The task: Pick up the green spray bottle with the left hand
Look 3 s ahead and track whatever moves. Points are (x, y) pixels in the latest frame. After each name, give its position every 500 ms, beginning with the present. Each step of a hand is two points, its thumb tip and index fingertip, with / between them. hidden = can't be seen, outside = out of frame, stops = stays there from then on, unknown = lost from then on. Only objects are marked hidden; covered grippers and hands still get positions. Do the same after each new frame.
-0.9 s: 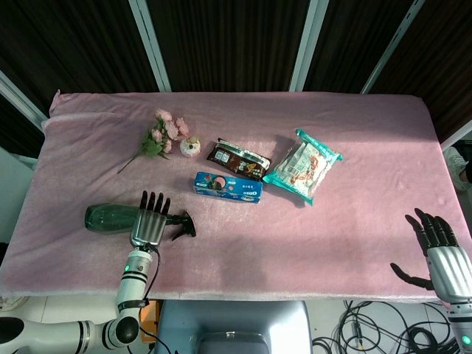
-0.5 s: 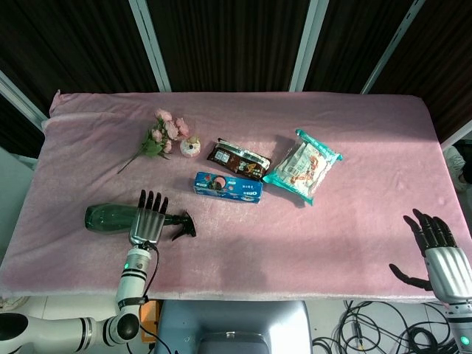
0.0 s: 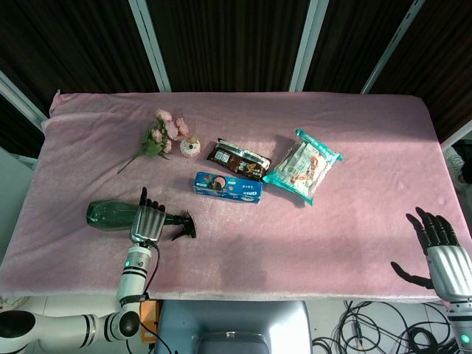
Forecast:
green spray bottle: (138, 218) (162, 204) (166, 195) (155, 196) (156, 199) (152, 197) (151, 198)
left robot hand: (159, 223)/(163, 206) (172, 215)/(177, 191) (166, 202)/(153, 175) (155, 204)/(139, 176) (156, 206)/(142, 178) (152, 206)/(144, 173) (148, 212)/(138, 177)

